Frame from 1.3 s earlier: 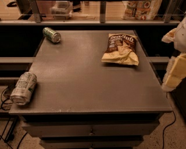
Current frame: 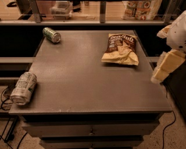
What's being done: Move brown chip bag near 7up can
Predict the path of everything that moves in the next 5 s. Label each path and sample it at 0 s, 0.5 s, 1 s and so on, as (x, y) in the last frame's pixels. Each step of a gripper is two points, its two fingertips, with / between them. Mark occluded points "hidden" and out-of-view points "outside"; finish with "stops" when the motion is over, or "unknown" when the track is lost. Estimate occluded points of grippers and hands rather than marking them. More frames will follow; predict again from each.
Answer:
brown chip bag: (121, 49) (121, 49) (121, 49) (121, 49) (121, 49) (121, 49) (121, 49) (121, 49) (121, 48) (122, 46) (113, 44)
robot gripper: (155, 81)/(158, 35) (148, 77)/(155, 36) (142, 74)/(151, 37) (135, 71)/(146, 38) (125, 68)/(137, 38) (119, 65)/(132, 38) (115, 64)/(129, 39) (113, 64)/(128, 41) (115, 60)/(125, 43) (116, 55)/(120, 46) (110, 48)/(111, 42)

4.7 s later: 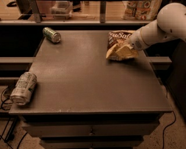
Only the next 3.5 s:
brown chip bag: (122, 45) (108, 43) (94, 41) (89, 44) (78, 49) (70, 57) (61, 65) (56, 70)
robot gripper: (117, 54)/(119, 47) (107, 46)/(108, 40) (96, 38)/(96, 32) (92, 40)/(92, 35) (81, 44)/(81, 38) (73, 53)/(73, 47) (66, 62)/(65, 56) (60, 68)/(60, 62)

